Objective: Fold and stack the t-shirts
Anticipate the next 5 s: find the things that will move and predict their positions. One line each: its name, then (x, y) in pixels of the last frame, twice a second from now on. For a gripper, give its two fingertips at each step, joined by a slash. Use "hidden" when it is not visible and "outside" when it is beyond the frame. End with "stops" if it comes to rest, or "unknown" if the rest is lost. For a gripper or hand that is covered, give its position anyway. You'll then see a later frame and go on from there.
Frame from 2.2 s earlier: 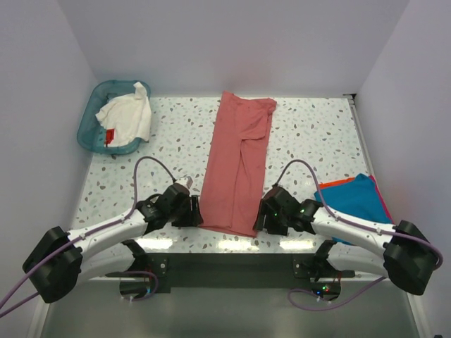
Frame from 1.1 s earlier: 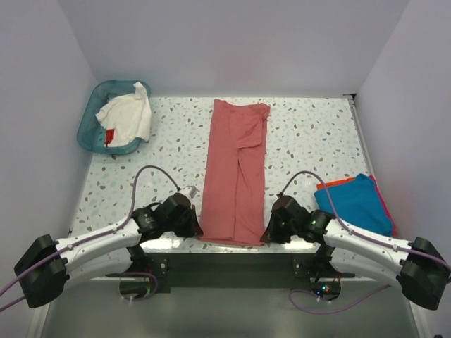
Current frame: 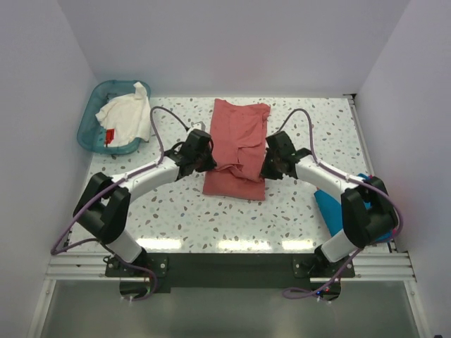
salmon-red t-shirt: (237, 149) (237, 145) (237, 145) (237, 145) (238, 145) (239, 152) (241, 163) (242, 167) (242, 167) (242, 167) (240, 171)
robot's left gripper: (215, 164)/(215, 164) (215, 146)/(215, 146) (202, 141)/(216, 136) (218, 157)/(220, 157) (215, 173)/(216, 173) (217, 180)/(218, 180) (212, 197)/(217, 196) (203, 201)/(217, 200) (203, 208)/(215, 208) (208, 207)/(215, 206) (208, 213)/(208, 213)
robot's right gripper: (261, 175)/(261, 175) (260, 156)/(260, 156) (260, 146)/(272, 151) (249, 156)/(258, 158) (253, 149)/(260, 152) (256, 158)/(263, 161) (260, 171)/(271, 175) (268, 199)/(280, 203) (265, 210)/(275, 215) (265, 212)/(269, 214) (266, 217)/(266, 217)

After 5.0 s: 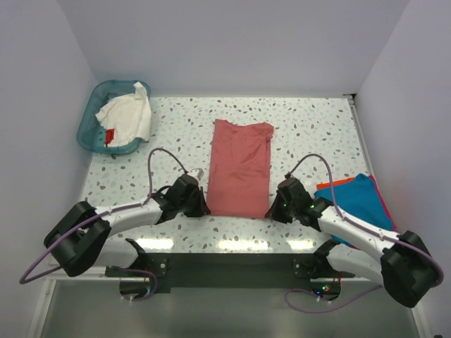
salmon-red t-shirt: (240, 170) (239, 187) (240, 172) (240, 168) (241, 157) (241, 157) (241, 157) (242, 156) (259, 157) (293, 158) (323, 158)
robot's left gripper: (209, 212)/(209, 212) (207, 225)/(207, 225) (208, 184)/(208, 184) (210, 154)/(210, 154) (213, 131)/(225, 127) (203, 131)/(215, 126) (203, 152)/(216, 148) (201, 153)/(214, 149) (199, 149)/(212, 145) (200, 151)/(213, 147) (205, 152)/(217, 149)
robot's right gripper: (266, 216)/(266, 216) (267, 235)/(267, 235) (272, 196)/(272, 196) (272, 157)/(272, 157) (267, 133)/(275, 136) (268, 148)/(284, 154) (261, 158)/(273, 162) (264, 158)/(264, 158) (286, 162)/(286, 162) (319, 156)/(319, 156) (343, 149)/(343, 149)

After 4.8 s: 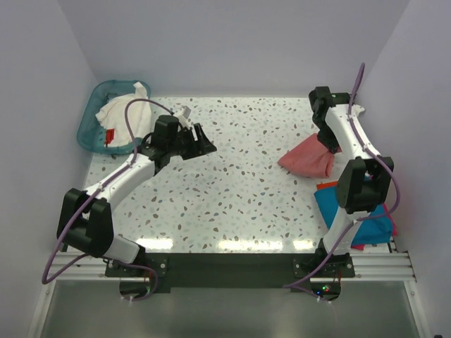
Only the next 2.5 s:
salmon-red t-shirt: (312, 157) (344, 159) (357, 159) (361, 196) (362, 207) (362, 207)
robot's left gripper: (203, 152)/(216, 149) (208, 153)/(220, 151) (209, 155)/(221, 153) (218, 164)/(230, 163) (214, 164)/(227, 163) (204, 164)/(218, 163)
robot's right gripper: (335, 151)/(335, 151) (360, 141)/(360, 141) (375, 141)/(375, 141) (364, 169)/(384, 193) (332, 164)/(355, 183) (258, 168)/(283, 171)

